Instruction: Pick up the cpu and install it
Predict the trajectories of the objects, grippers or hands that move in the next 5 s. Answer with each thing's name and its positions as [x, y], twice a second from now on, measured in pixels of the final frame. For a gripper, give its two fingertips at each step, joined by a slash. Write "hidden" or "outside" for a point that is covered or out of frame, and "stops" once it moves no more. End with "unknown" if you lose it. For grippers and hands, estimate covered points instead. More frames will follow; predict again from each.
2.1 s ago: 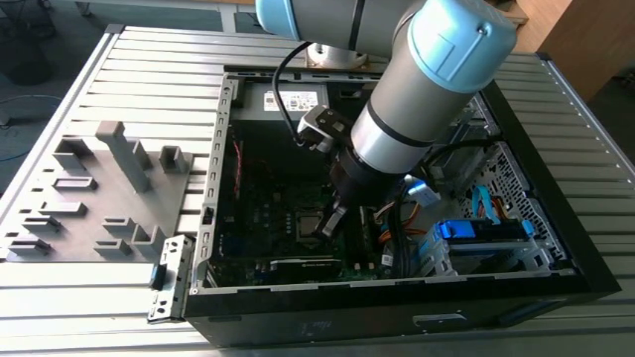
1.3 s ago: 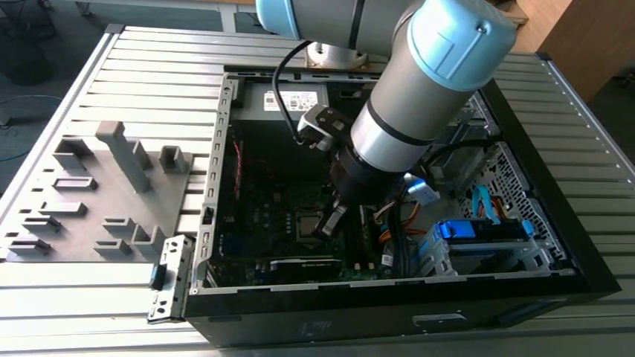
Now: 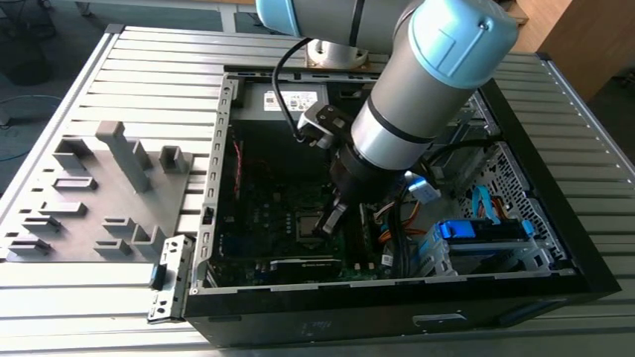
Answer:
gripper: [323, 232]/[323, 232] [323, 230]/[322, 231] [323, 229]/[322, 230] [323, 228]/[323, 228] [323, 226]/[323, 226] [323, 225]/[323, 226] [323, 224]/[323, 224] [323, 221]/[323, 221] [323, 220]/[323, 220] stops

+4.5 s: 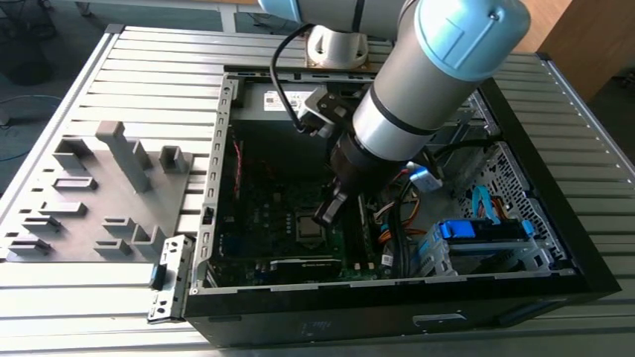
gripper: [323, 218]/[323, 218] [323, 216]/[323, 216] [323, 213]/[323, 213] [323, 211]/[323, 211] [323, 209]/[323, 210] [323, 207]/[323, 207] [323, 203]/[322, 203] stops

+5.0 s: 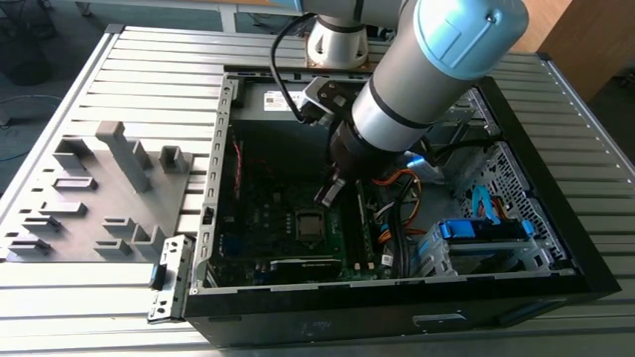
gripper: [322, 200]/[322, 201] [324, 199]/[324, 200] [328, 198]/[327, 199] [332, 195]/[332, 195] [336, 192]/[336, 192] [338, 187]/[337, 187] [339, 183]/[339, 183] stops

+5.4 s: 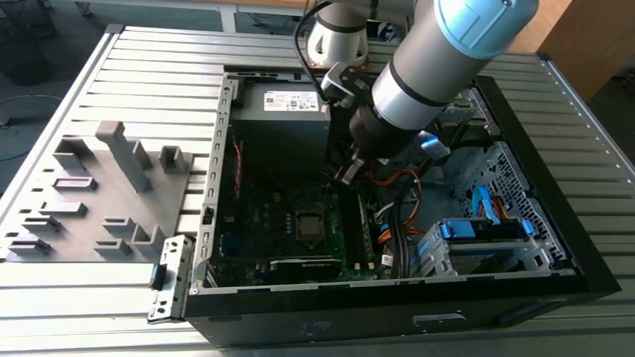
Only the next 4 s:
gripper: [338, 183]/[337, 183] [336, 183]/[336, 183] [336, 178]/[336, 179] [337, 173]/[337, 173] [331, 170]/[330, 170] [329, 168]/[329, 168] stops

